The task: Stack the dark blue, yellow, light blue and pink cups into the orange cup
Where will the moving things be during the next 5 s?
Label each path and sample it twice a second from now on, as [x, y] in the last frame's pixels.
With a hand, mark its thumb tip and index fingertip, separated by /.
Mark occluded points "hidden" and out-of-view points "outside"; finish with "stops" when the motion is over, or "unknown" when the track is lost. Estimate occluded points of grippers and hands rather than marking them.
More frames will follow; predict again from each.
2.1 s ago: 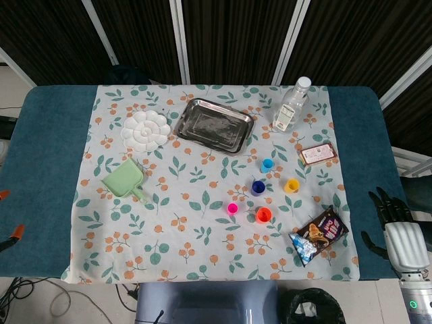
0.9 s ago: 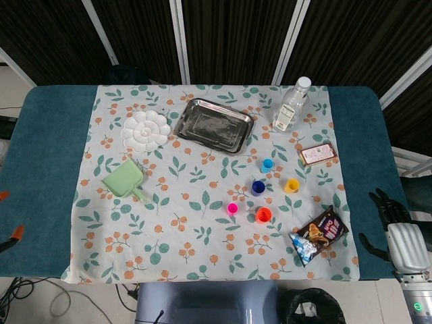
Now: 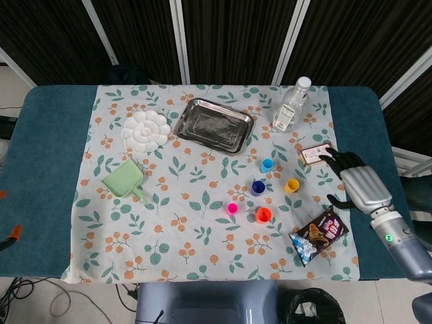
dark blue cup: [258, 188] [258, 188] [258, 188] [258, 188] [258, 188] [258, 188] [258, 188] [262, 188] [270, 194] [272, 207] [267, 211]
five-fingered robot hand: [329, 196]/[319, 157] [288, 191]/[275, 161] [265, 198]/[253, 173] [263, 200]/[248, 167] [262, 199]/[252, 176] [260, 197]/[253, 180] [261, 194]/[255, 181] [265, 193]/[260, 180] [274, 201]/[268, 186] [277, 214]/[269, 199] [273, 218]/[265, 203]

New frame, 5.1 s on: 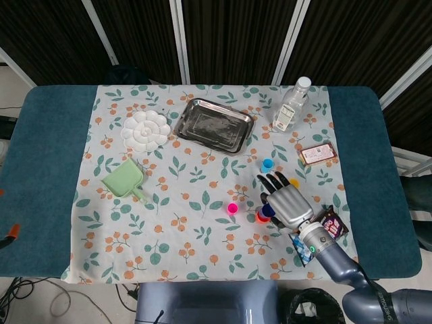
yellow cup: [292, 186] [292, 186] [292, 186] hidden [292, 186] [292, 186] [292, 186] [292, 186] [291, 187] [290, 187] [281, 204]
five-fingered robot hand: [273, 219]/[265, 204] [273, 221]/[262, 203] [274, 220]/[261, 195] [284, 207]/[268, 175] [307, 182]/[299, 154] [305, 190]/[297, 167] [301, 193]/[294, 173] [297, 193]/[292, 178] [295, 193]/[291, 179] [293, 193]/[289, 179] [287, 211]/[280, 197]

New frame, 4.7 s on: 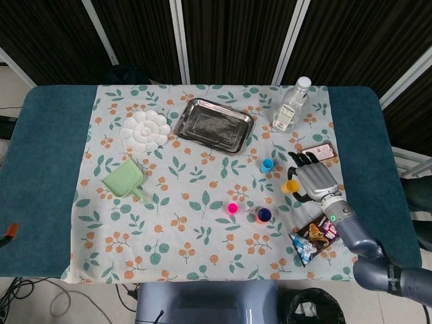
yellow cup: [290, 187] [275, 216] [269, 215] [268, 215] [267, 215] stops
five-fingered robot hand: [294, 193]/[290, 179] [281, 223]/[274, 209] [275, 222]/[267, 207] [273, 221]/[266, 207] [272, 221]/[266, 207] [273, 220]/[263, 199] [278, 202]/[267, 173] [276, 167]/[269, 140] [271, 171]/[265, 146] [269, 174]/[265, 155] [268, 175]/[266, 158]

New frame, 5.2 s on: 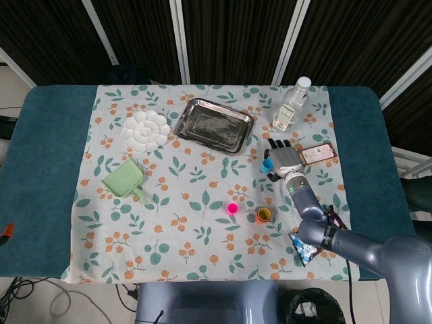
light blue cup: [267, 165] [268, 167] [267, 169] [277, 194] [282, 213] [275, 215] [269, 214] [269, 214] [270, 215] [264, 215] [264, 215]
five-fingered robot hand: [268, 175]/[266, 158] [269, 173]/[267, 161] [269, 175]/[266, 162] [281, 201]/[275, 188] [286, 219]/[280, 206] [279, 221]/[273, 208] [274, 221]/[267, 207] [273, 220]/[267, 206] [274, 221]/[268, 207] [275, 221]/[258, 187] [261, 215]/[246, 182]

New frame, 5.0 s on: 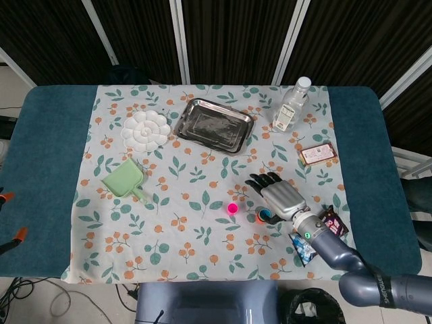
pink cup: [232, 209] [232, 209] [232, 209] [232, 209] [233, 209] [235, 208] [247, 203] [270, 210] [268, 213] stops
five-fingered robot hand: [261, 215]/[246, 182] [245, 220]/[230, 192] [238, 219]/[227, 200] [236, 217]/[227, 202] [235, 216]/[229, 203] [237, 214]/[232, 202] [249, 210]/[244, 197] [273, 216]/[268, 203] [271, 219]/[266, 205] [272, 219]/[266, 205] [272, 220]/[261, 196]

